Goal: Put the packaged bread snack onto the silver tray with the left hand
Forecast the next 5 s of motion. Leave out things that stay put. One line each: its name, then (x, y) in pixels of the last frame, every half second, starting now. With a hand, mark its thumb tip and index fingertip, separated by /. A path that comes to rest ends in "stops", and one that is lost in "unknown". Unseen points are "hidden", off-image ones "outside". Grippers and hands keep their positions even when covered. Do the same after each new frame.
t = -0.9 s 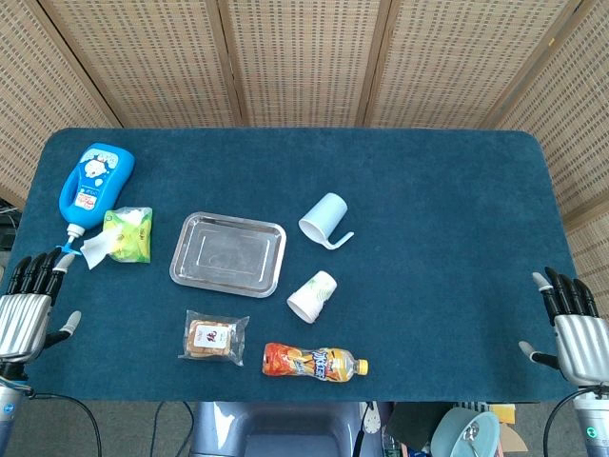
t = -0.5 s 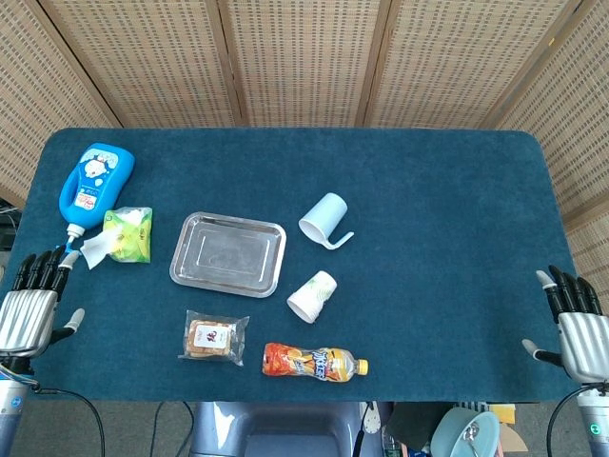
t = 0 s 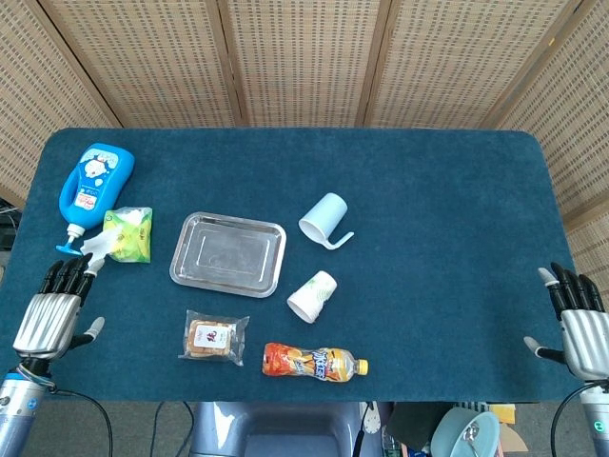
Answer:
packaged bread snack: (214, 337) (214, 337) (214, 337) (214, 337) (214, 337) (214, 337) (214, 337) (215, 336) (217, 336) (214, 330) (196, 307)
left robot hand: (102, 319)/(103, 260) (134, 332)/(141, 275) (163, 342)/(176, 286) (188, 354)/(206, 300) (197, 363)/(217, 309) (201, 364)/(222, 310) (203, 359)/(224, 311) (206, 354)/(226, 315) (208, 352)/(227, 317) (204, 347)/(224, 311) (185, 324)/(202, 288)
right robot hand: (525, 338)/(540, 268) (529, 336)/(546, 267) (531, 333)/(551, 264) (535, 333)/(556, 265) (535, 336)/(557, 266) (536, 336)/(559, 268) (535, 339)/(557, 271) (534, 340)/(555, 271) (533, 338)/(554, 269) (534, 337)/(555, 269) (537, 339)/(561, 271)

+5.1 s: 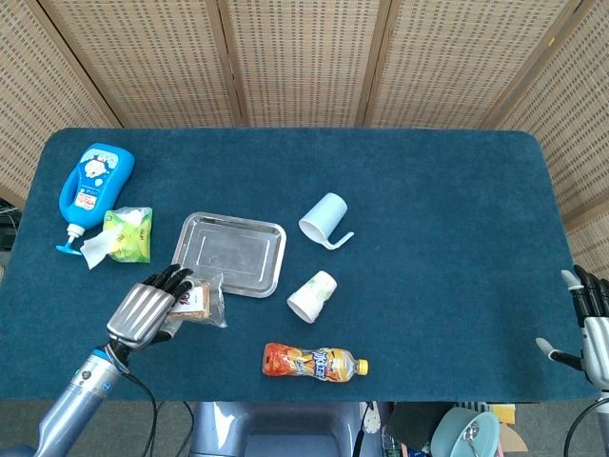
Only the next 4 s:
packaged bread snack: (192, 302) (191, 277) (183, 258) (187, 248) (207, 260) (205, 266) stops
left robot hand: (181, 320)/(198, 283) (181, 294)/(197, 258) (173, 275)/(188, 240) (178, 265)/(193, 228) (187, 270)/(206, 220) (181, 272)/(202, 213) (147, 295)/(167, 234) (82, 298)/(86, 235) (56, 292)/(53, 229)
right robot hand: (538, 339)/(562, 271) (533, 342)/(558, 273) (533, 340)/(558, 272) (531, 338)/(556, 271) (537, 340)/(562, 273) (537, 340)/(563, 273) (534, 332)/(558, 266) (521, 333)/(542, 266) (516, 333)/(534, 266)

